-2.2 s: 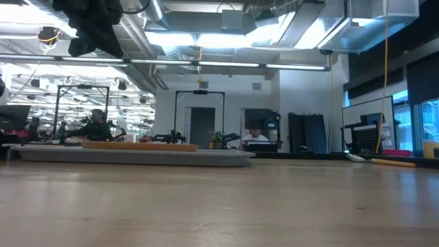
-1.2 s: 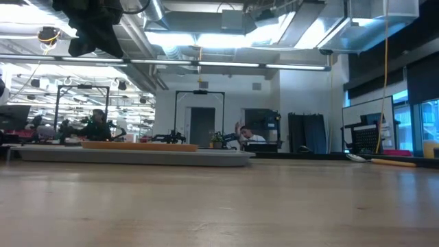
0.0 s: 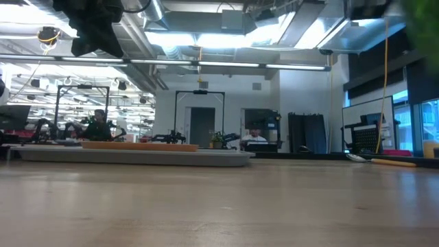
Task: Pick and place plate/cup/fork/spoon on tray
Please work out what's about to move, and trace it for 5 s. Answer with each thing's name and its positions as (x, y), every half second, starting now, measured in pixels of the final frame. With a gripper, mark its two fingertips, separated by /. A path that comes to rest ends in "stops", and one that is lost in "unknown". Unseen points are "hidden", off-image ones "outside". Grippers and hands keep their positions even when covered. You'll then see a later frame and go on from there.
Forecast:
green faceted cup: (431, 24) (289, 68) (243, 106) (235, 110) stops
robot's left gripper: (122, 56)/(122, 56) (122, 56)/(122, 56) (120, 49)/(120, 49) (119, 47)/(119, 47) (119, 47)/(119, 47) (120, 48)/(120, 48) (149, 16)/(149, 16) (190, 5)/(190, 5) (210, 12)/(210, 12) (210, 14)/(206, 13) (216, 19)/(209, 18)
robot's right gripper: outside (264, 44)/(264, 44) (230, 86)/(230, 87) (226, 97)/(223, 99) (231, 84)/(227, 87) (241, 46)/(236, 51) outside outside outside stops

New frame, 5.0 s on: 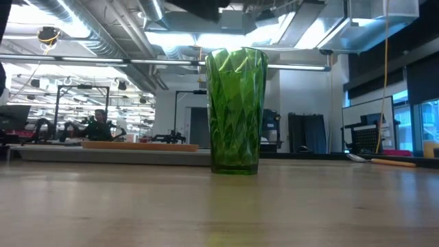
green faceted cup: (236, 110) (234, 111) (232, 111) (237, 93) (209, 58) (176, 63) (143, 79) (119, 96) (114, 110) (112, 120) (112, 123)
robot's left gripper: (216, 19)/(209, 18) (210, 55)/(203, 56) (208, 65)/(200, 66) (211, 73)/(210, 73) (189, 30)/(189, 30) (178, 43)/(178, 43) (152, 63)/(152, 63) (123, 79)/(123, 79) (122, 94)/(122, 94) (123, 108)/(123, 108) (121, 110)/(122, 110)

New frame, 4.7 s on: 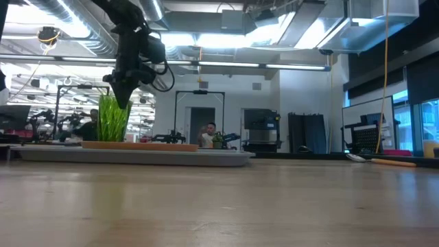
robot's left gripper: (123, 109)/(123, 109) (118, 109)/(120, 110) (114, 108)/(116, 109) (121, 90)/(123, 90) (138, 45)/(140, 45) (135, 8)/(137, 6) (135, 4)/(136, 2) (148, 19)/(149, 18) (158, 29)/(159, 28) (162, 28)/(163, 27) (159, 31)/(160, 30)
robot's right gripper: outside outside outside outside outside/(273, 1) (279, 28)/(284, 30) (325, 68)/(332, 68) (357, 123)/(364, 121) (370, 148)/(377, 146) (372, 153)/(379, 151) (371, 163)/(378, 161)

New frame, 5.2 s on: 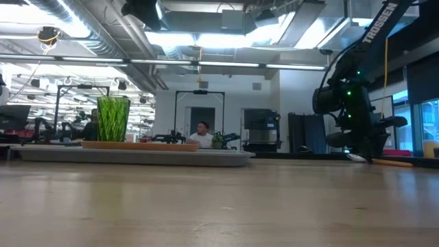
spoon with orange handle: (380, 161) (377, 161) (367, 161) (366, 161) (366, 161) (365, 161) (364, 161) (363, 161) (352, 156) (342, 151) (298, 130)
robot's right gripper: (372, 164)/(378, 162) (372, 165)/(374, 164) (356, 155)/(356, 155) (341, 148)/(343, 147) (343, 148)/(350, 147) (347, 154)/(355, 153) (351, 164)/(358, 162) (350, 163)/(352, 163) (339, 155)/(339, 155) (335, 155)/(335, 155) (288, 124)/(288, 124)

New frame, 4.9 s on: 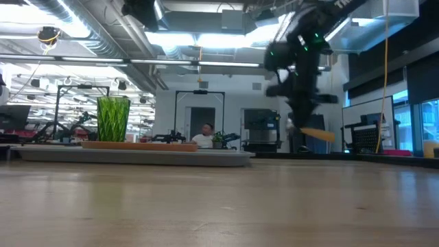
spoon with orange handle: (310, 132) (250, 122) (229, 148) (227, 150) (225, 152) stops
robot's left gripper: (157, 32)/(158, 31) (153, 34)/(154, 33) (151, 35)/(152, 34) (150, 35)/(151, 34) stops
robot's right gripper: (299, 131)/(299, 131) (242, 120)/(242, 120) (225, 147)/(225, 147) (226, 149)/(228, 150) (226, 149)/(228, 149) (210, 137)/(211, 137) (208, 146)/(208, 146) (211, 154)/(211, 154) (212, 157)/(212, 157) (211, 157)/(211, 157) (216, 158)/(216, 158)

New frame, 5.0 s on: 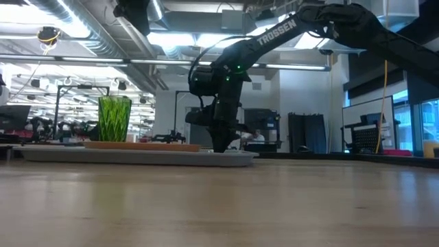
orange plate: (143, 147) (134, 147) (128, 147) (128, 147) (126, 147) (121, 147) stops
robot's right gripper: (216, 158)/(216, 158) (200, 155)/(200, 155) (190, 140)/(190, 140) (189, 144)/(189, 144) (188, 149)/(188, 149) (185, 153)/(185, 153) (189, 155)/(189, 155) (197, 157)/(197, 157) (202, 157)/(202, 157) (178, 120)/(178, 120) (168, 134)/(168, 134)

